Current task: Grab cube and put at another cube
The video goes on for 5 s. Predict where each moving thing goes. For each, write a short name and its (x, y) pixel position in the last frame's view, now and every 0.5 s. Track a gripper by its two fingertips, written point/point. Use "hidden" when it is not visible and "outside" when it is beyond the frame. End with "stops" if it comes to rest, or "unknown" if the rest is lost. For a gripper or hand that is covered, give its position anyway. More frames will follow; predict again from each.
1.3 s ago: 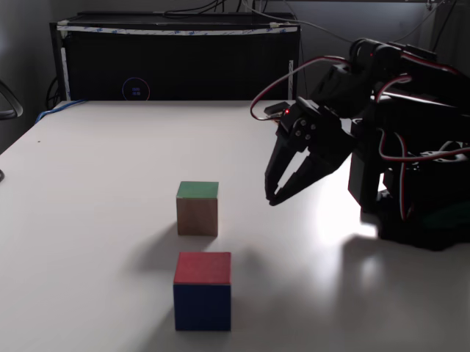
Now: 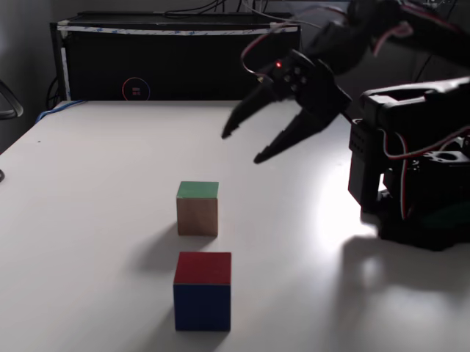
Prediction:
green-topped wooden cube: (198, 208) (198, 208) (198, 208) (197, 207) (196, 207) (195, 207) (205, 194) (222, 172) (213, 197) (203, 234) (204, 245)
gripper: (253, 165)/(226, 145) (229, 148)/(181, 123) (222, 174)/(166, 161) (235, 190)/(172, 184) (229, 205)/(168, 201) (222, 214)/(174, 211) (214, 213)/(178, 209) (238, 173)/(196, 164) (232, 199)/(185, 196) (226, 243)/(174, 245) (222, 249)/(170, 252)

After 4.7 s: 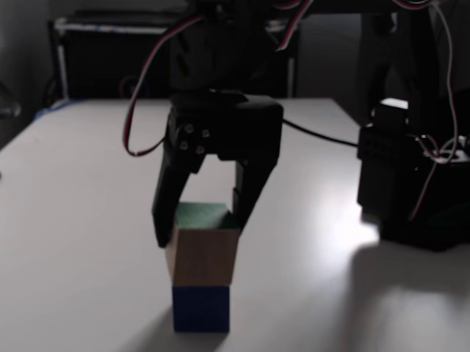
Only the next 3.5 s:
gripper: (225, 246)/(172, 249) (226, 248)/(174, 252) (233, 243)/(170, 250) (233, 202)/(138, 205) (258, 95)/(203, 62) (250, 168)/(237, 159) (271, 202)/(271, 202) (270, 200)/(270, 200)

